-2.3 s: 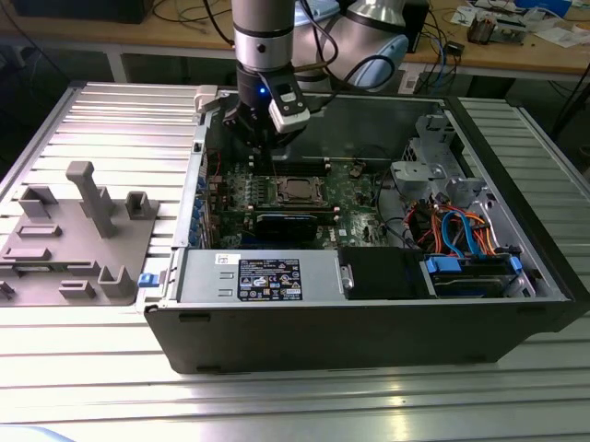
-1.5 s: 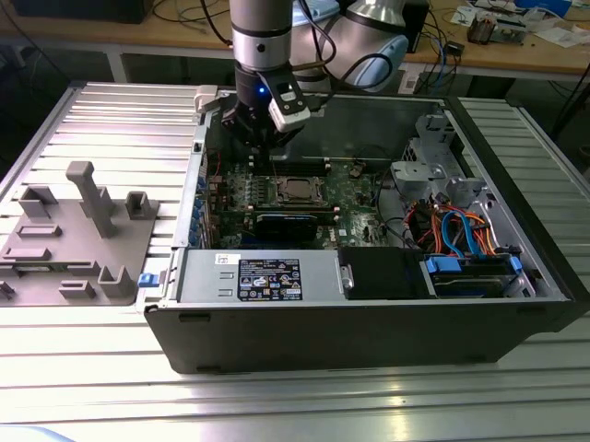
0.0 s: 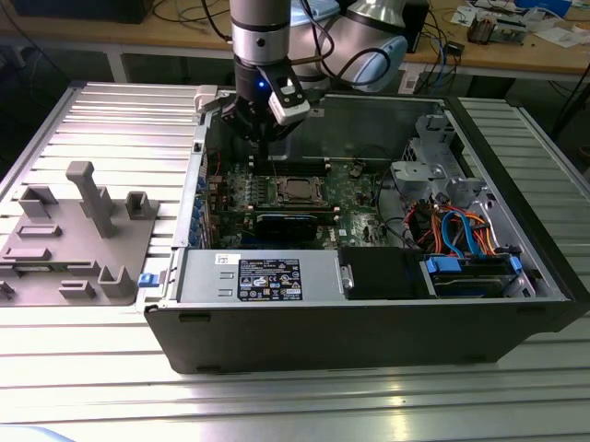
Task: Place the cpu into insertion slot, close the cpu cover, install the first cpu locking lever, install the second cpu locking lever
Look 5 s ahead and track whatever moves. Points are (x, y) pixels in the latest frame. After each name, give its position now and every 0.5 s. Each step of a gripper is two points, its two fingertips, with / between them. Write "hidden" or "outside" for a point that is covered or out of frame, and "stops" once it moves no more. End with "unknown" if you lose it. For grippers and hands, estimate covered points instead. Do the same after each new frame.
first metal CPU locking lever: (274, 167) (274, 167) (274, 167) (274, 167) (274, 167) (275, 166) (276, 166) (277, 166) (282, 166) (289, 168) (295, 169)
second metal CPU locking lever: (319, 192) (319, 192) (319, 192) (319, 192) (319, 192) (319, 192) (319, 192) (319, 192) (318, 192) (309, 193) (300, 194)
gripper: (263, 158)/(263, 158) (263, 157)/(263, 157) (263, 155)/(263, 155) (264, 155)/(264, 155) (266, 155)/(266, 155) (268, 155)/(268, 155) (270, 156)/(270, 156) (273, 156)/(273, 156) (277, 157)/(276, 157) stops

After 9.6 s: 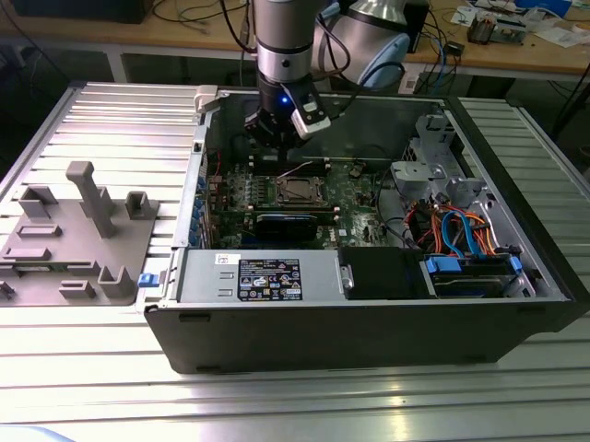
gripper: (283, 162)/(282, 162) (285, 163)/(285, 163) (287, 164)/(287, 164) (290, 164)/(290, 164) (291, 164)/(291, 164) (292, 164)/(292, 164) (294, 164)/(294, 164) (296, 164)/(296, 164) (298, 164)/(297, 164) (300, 165)/(300, 165) (303, 166)/(303, 166)

